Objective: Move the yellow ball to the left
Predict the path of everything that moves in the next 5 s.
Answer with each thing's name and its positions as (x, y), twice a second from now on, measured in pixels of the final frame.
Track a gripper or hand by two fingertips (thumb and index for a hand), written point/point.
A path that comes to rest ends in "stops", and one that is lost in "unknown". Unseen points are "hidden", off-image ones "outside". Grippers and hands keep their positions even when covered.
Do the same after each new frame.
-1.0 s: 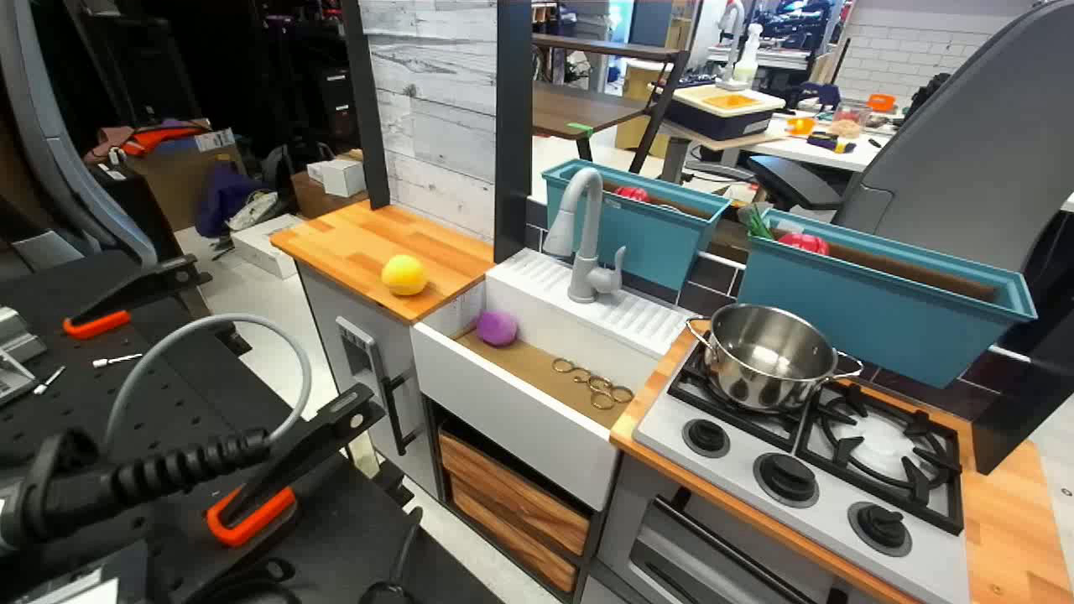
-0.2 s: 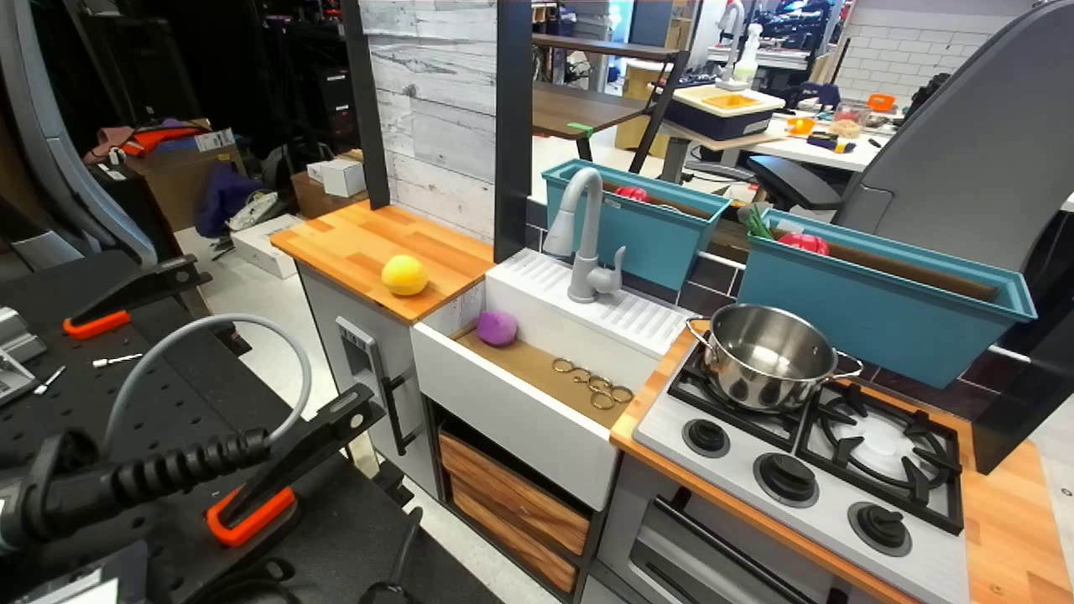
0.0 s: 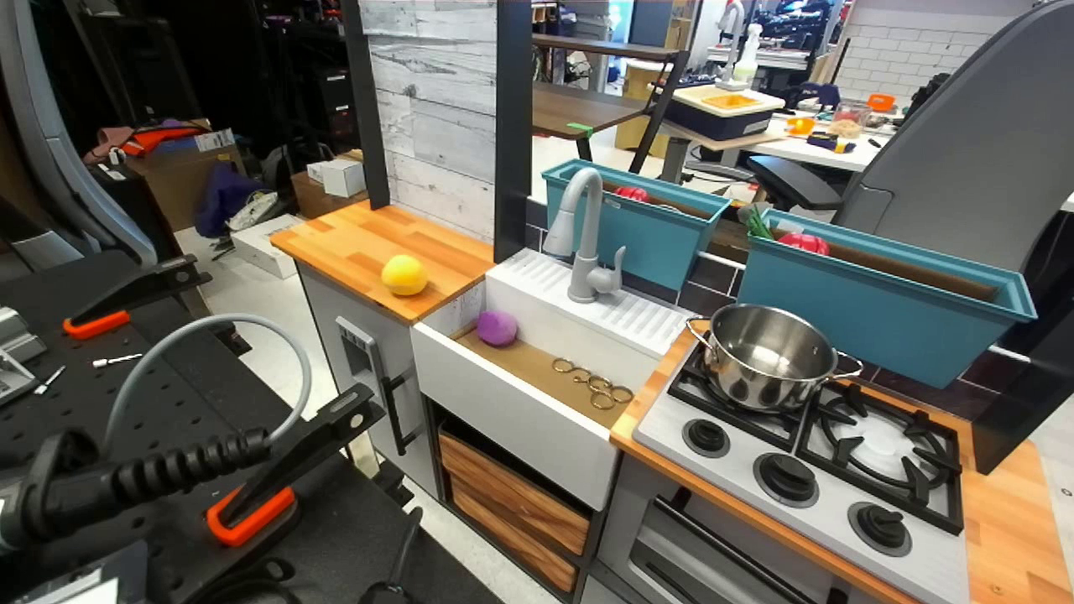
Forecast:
yellow ball: (404, 275) (404, 275) (404, 275) (404, 275) (404, 275) (404, 275) (405, 272) (407, 246) (386, 208) (365, 228) (361, 242)
human hand: outside outside outside outside outside outside outside outside outside (898, 531)/(776, 527) (968, 454)/(737, 514)
gripper: outside outside (286, 204)/(239, 191) (372, 270)/(342, 252) (401, 276)/(379, 257) (417, 279)/(396, 259) (416, 296)/(407, 283) (415, 269)/(415, 268) (385, 226)/(385, 226) (361, 257)/(361, 257) (358, 267)/(357, 263)

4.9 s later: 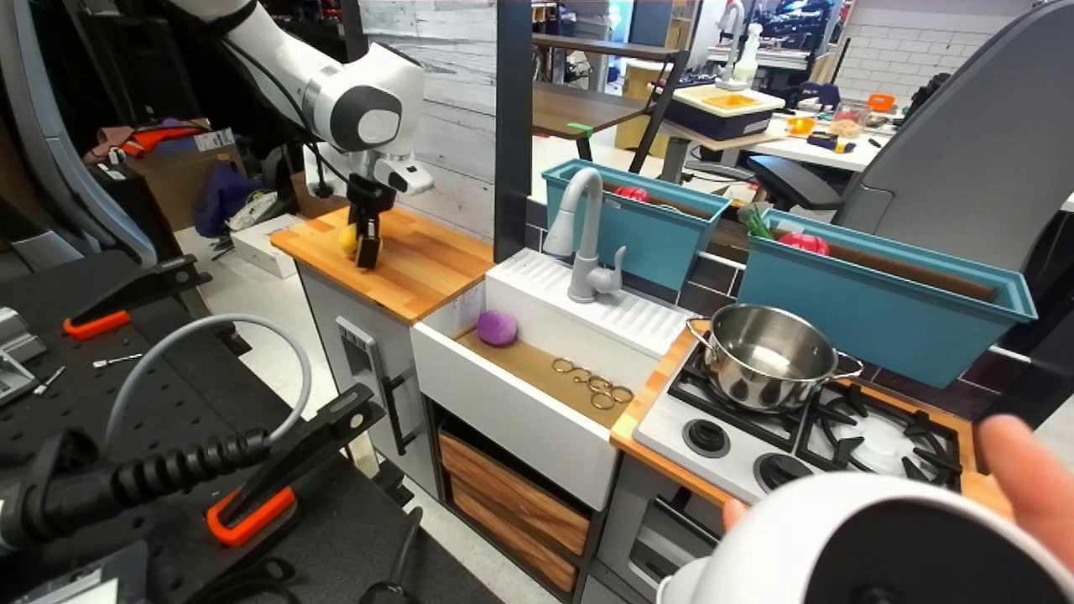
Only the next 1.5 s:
human hand: (998, 424)/(733, 505) (844, 572)/(754, 549) outside outside
gripper: (358, 266)/(357, 264) (366, 270)/(358, 256) (377, 267)/(361, 247) (429, 231)/(410, 210)

